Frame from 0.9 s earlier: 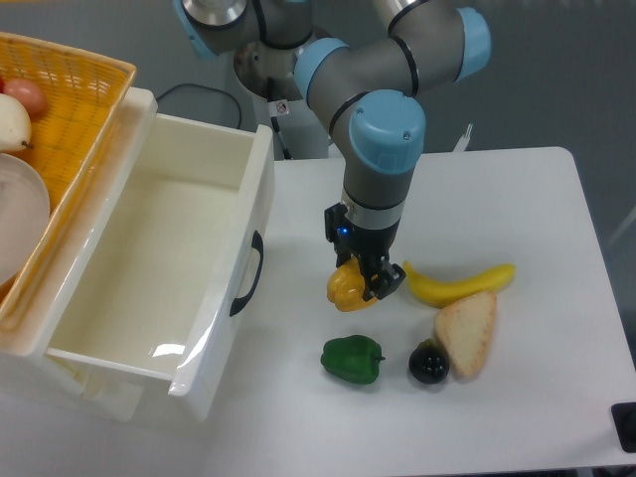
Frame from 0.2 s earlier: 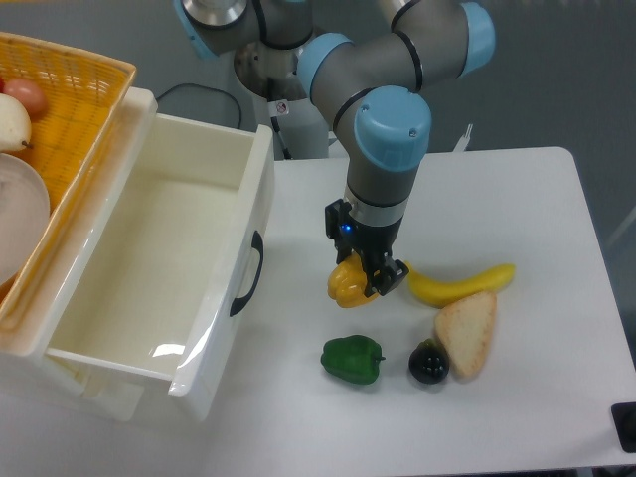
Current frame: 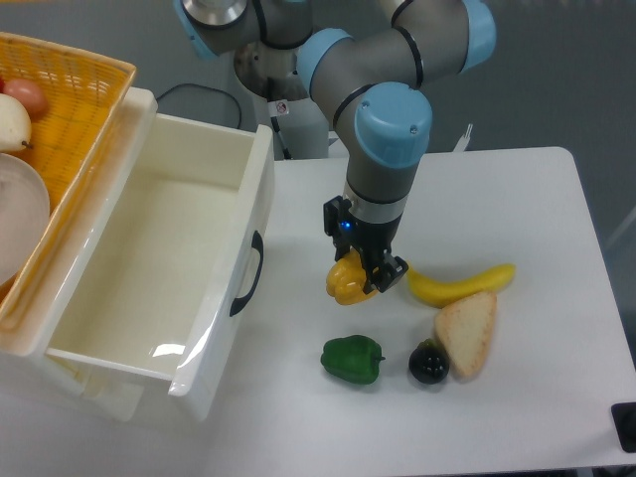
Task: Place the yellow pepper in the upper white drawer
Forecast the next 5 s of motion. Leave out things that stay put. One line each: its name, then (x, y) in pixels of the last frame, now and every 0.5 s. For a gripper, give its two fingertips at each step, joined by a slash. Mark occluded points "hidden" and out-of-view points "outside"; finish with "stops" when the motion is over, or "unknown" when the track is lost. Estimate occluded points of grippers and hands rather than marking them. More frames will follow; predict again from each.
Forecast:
yellow pepper: (352, 277) (348, 275) (341, 271) (346, 238) (302, 205) (244, 184) (209, 186) (195, 195) (183, 202) (175, 204) (170, 206)
gripper: (355, 275)/(352, 273) (350, 275)/(347, 272) (340, 273)/(337, 271) (353, 241)/(349, 239) (304, 205)/(300, 203) (241, 184)/(236, 182) (190, 194)/(186, 191) (190, 202)/(185, 199) (186, 207)/(181, 204) (177, 207)/(170, 202) (188, 217)/(149, 190)

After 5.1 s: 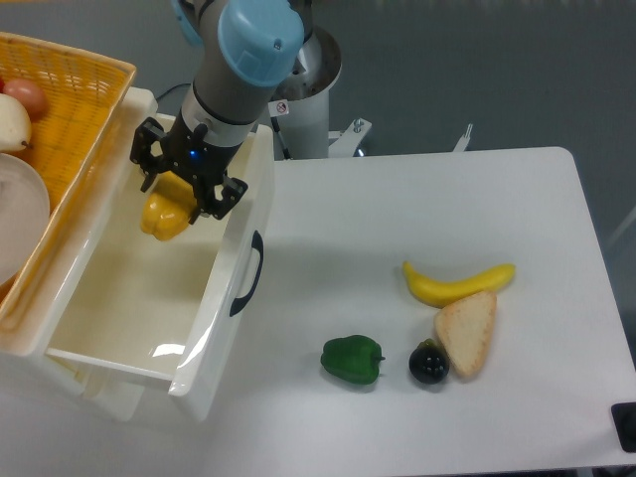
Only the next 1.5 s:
yellow pepper: (169, 206) (175, 241) (173, 253) (173, 257)
gripper: (192, 218)/(146, 187) (200, 219)/(143, 180) (260, 232)/(201, 195) (353, 234)/(301, 196)

